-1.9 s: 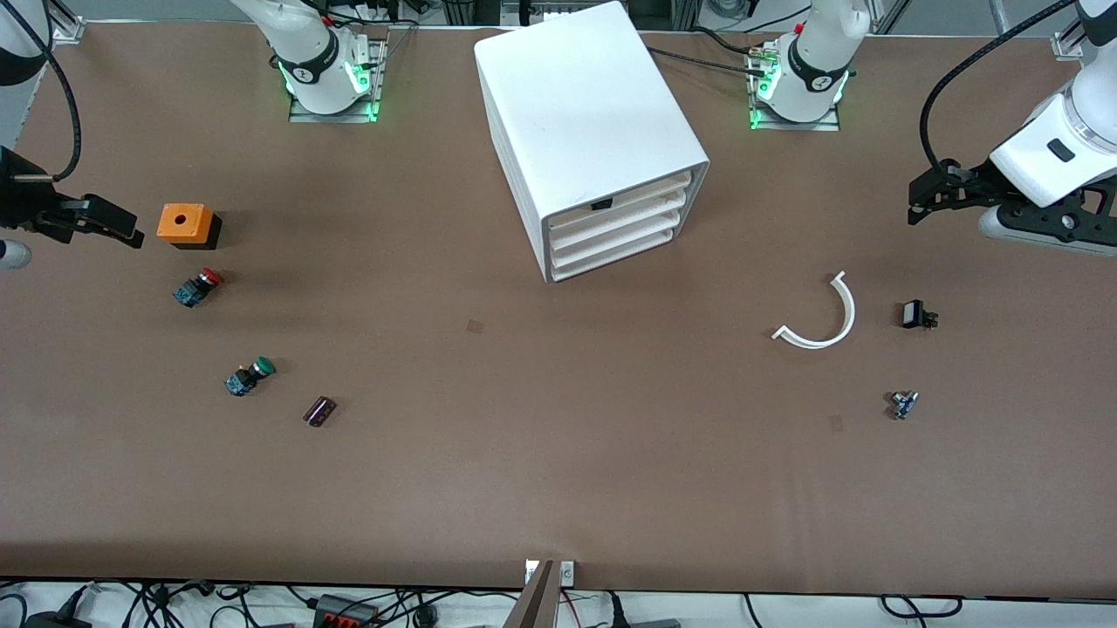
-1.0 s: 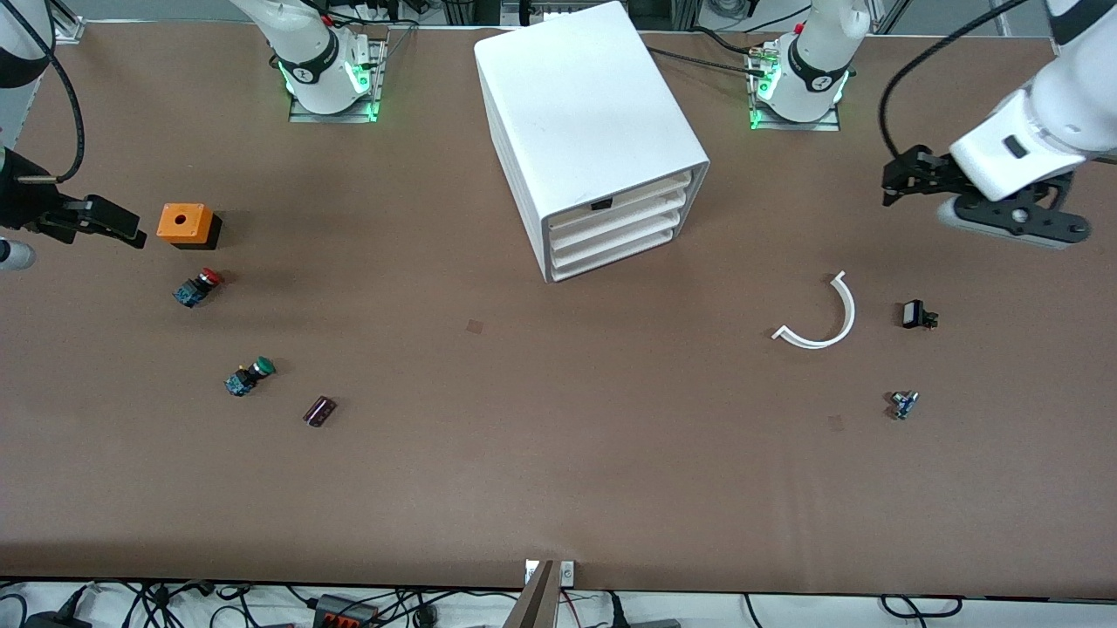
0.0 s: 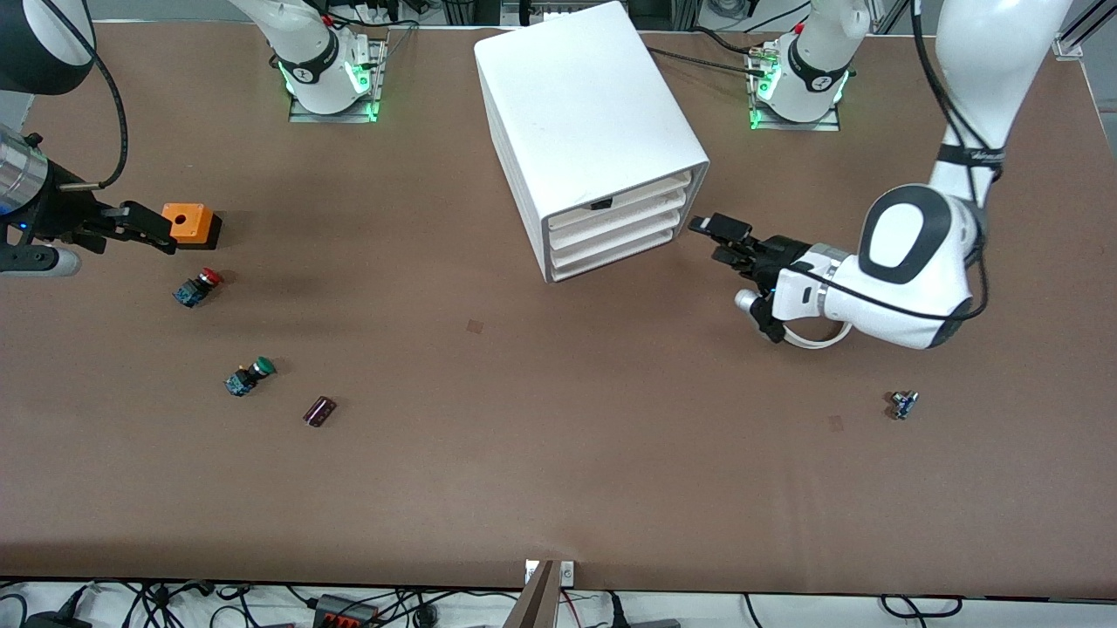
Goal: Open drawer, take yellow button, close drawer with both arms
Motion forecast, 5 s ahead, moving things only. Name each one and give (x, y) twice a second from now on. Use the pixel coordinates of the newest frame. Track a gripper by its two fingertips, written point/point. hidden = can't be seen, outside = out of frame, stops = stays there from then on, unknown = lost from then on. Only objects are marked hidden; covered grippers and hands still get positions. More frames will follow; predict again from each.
white top drawer: (600, 140) (600, 140) (600, 140) (601, 140) (610, 168) (626, 204) stops
yellow push button: (599, 190) (599, 190) (599, 190) (599, 190) (611, 213) (629, 248) stops
robot's left gripper: (692, 223)/(713, 251) (648, 204)/(653, 231) (635, 194)/(639, 216) (631, 190)/(633, 202) (635, 201)/(635, 206) (667, 260)/(667, 265) (682, 264)/(686, 284) (750, 265)/(783, 286) (814, 298)/(870, 312) (901, 312)/(966, 320) (911, 296)/(979, 304)
robot's right gripper: (106, 247)/(171, 248) (107, 248)/(172, 248) (109, 249)/(174, 250) (111, 251)/(175, 251) (120, 254)/(185, 253) (185, 280)/(249, 272) (308, 329)/(371, 309) (430, 312)/(489, 284) (541, 295)/(598, 270) (592, 282)/(645, 259) (611, 273)/(661, 250)

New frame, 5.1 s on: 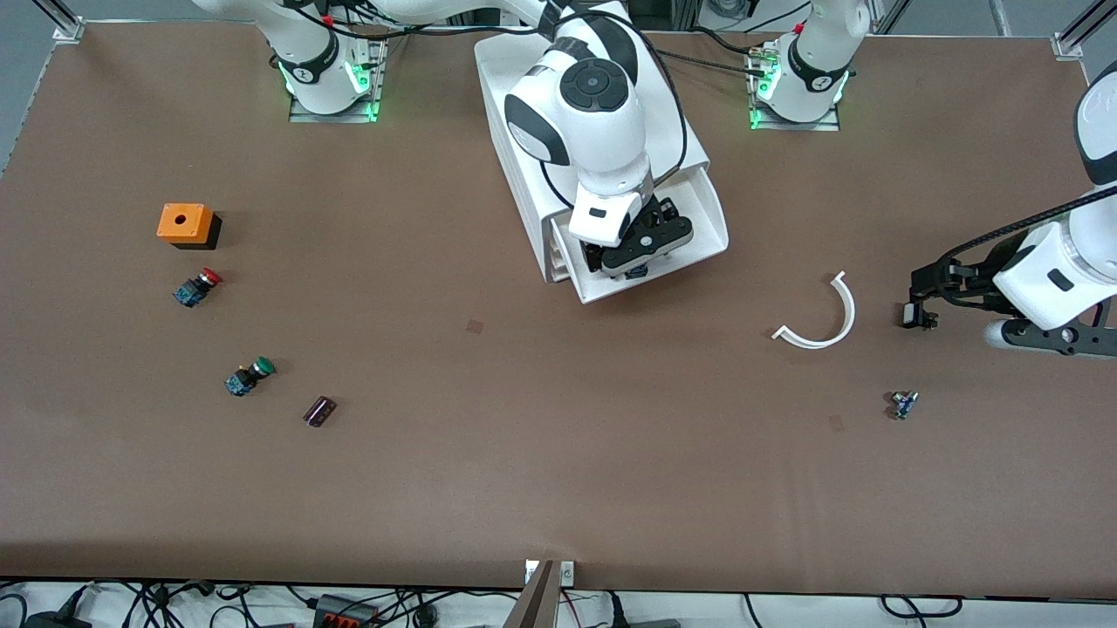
white top drawer: (628, 209) (628, 209) (628, 209) (628, 209) (628, 209) (628, 209) (628, 209) (619, 185) (609, 162) (600, 140) (600, 140)
yellow push button: (632, 253) (622, 258) (612, 263) (601, 269) (517, 292) (434, 316) (353, 338) (359, 337) (364, 335) stops
robot's left gripper: (913, 296)/(980, 303) (916, 297)/(983, 303) (915, 296)/(983, 303) (906, 290)/(971, 293) (799, 328)/(853, 321) (694, 326)/(744, 313) (649, 295)/(698, 284) (622, 261)/(671, 253) (612, 239)/(660, 231) (610, 229)/(658, 222) (637, 252)/(687, 246)
robot's right gripper: (612, 272)/(661, 250) (628, 268)/(651, 257) (630, 269)/(652, 258) (586, 286)/(612, 277) (414, 360)/(440, 358) (352, 354)/(375, 353) (344, 350)/(365, 346) (350, 338)/(370, 333) (358, 344)/(378, 338) (337, 353)/(381, 342) (273, 340)/(330, 336)

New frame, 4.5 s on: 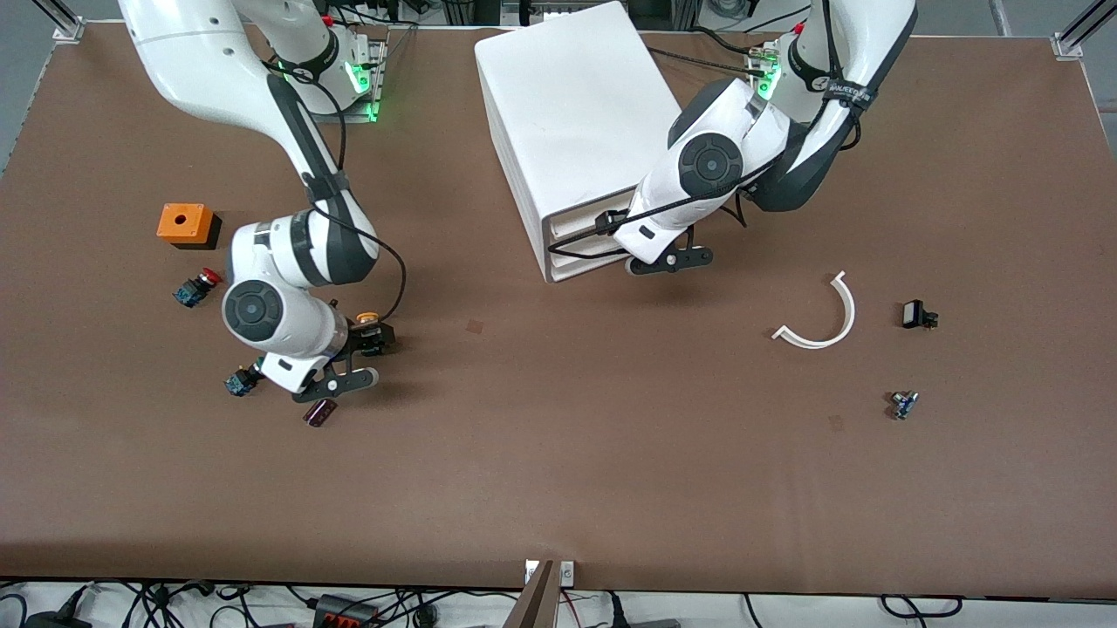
robot's left gripper: (610, 229)/(658, 222) (633, 249)/(683, 243) (779, 300)/(836, 302) (888, 275)/(955, 286) (927, 223)/(1002, 234) stops
robot's right gripper: (339, 353)/(382, 342) (276, 340)/(333, 336) (174, 323)/(238, 326) (82, 305)/(149, 315) (17, 288)/(83, 296) (34, 274)/(102, 281) (59, 255)/(124, 260) (59, 248)/(126, 253) stops

